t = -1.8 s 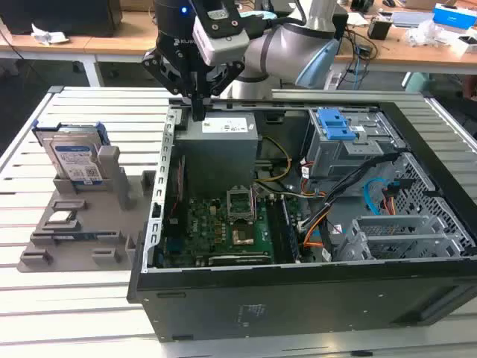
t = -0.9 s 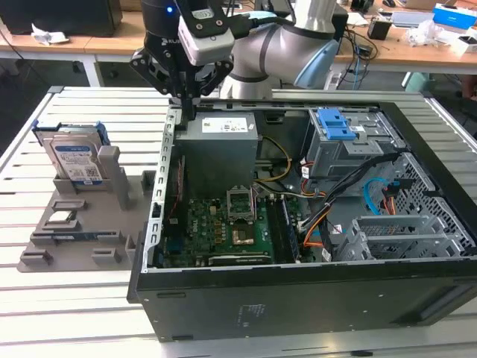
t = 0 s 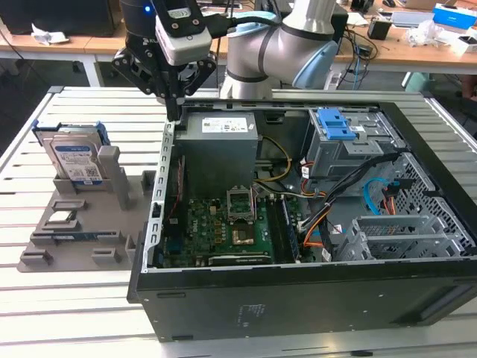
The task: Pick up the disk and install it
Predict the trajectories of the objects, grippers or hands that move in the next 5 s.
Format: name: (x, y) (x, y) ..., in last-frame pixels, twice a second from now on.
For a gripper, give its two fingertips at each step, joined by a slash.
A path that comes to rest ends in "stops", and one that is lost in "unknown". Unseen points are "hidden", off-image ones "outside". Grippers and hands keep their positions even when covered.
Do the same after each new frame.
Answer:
gripper: (166, 119)/(166, 119) (155, 119)/(154, 119) (147, 119)/(146, 119) (138, 119)/(137, 119) (129, 119)/(129, 119) (120, 119)/(119, 119) (111, 119)/(111, 119) (106, 119)/(105, 119) (99, 119)/(99, 119) (93, 119)/(93, 119) (85, 119)/(85, 119)

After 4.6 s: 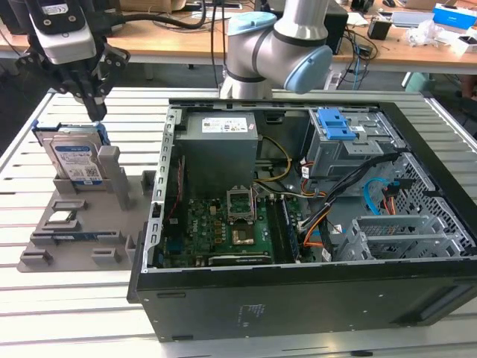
gripper: (91, 119)/(91, 119) (83, 119)/(83, 119) (74, 119)/(74, 119) (68, 119)/(68, 119) (62, 119)/(62, 119) (54, 119)/(54, 119) (46, 119)/(46, 119) (36, 119)/(36, 119) (28, 119)/(27, 119) (19, 119)/(19, 119) (12, 119)/(12, 119)

